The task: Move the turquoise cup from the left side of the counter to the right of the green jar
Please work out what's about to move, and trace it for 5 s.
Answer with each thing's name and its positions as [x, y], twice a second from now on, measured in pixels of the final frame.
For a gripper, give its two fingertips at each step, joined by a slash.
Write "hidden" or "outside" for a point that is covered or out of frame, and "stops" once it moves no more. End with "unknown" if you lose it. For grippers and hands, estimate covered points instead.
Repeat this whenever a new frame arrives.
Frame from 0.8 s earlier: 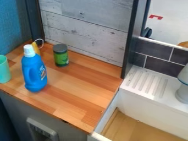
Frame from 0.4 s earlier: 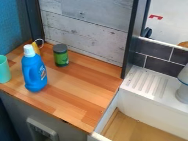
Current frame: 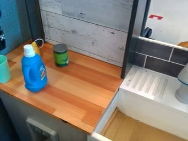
turquoise cup: [2, 69] [2, 69] [2, 69] [2, 69] [1, 50] [1, 27] [35, 20] [73, 25] [81, 58] [79, 64] [80, 64]
black robot gripper: [0, 56]/[0, 49] [1, 61]/[2, 53] [1, 66]/[5, 58] [2, 71]/[7, 63] [1, 52]/[7, 44] [0, 28]/[6, 20] [35, 19]/[40, 12] [73, 25]/[77, 18] [83, 60]/[86, 52] [82, 67]/[86, 59] [83, 67]/[88, 59]

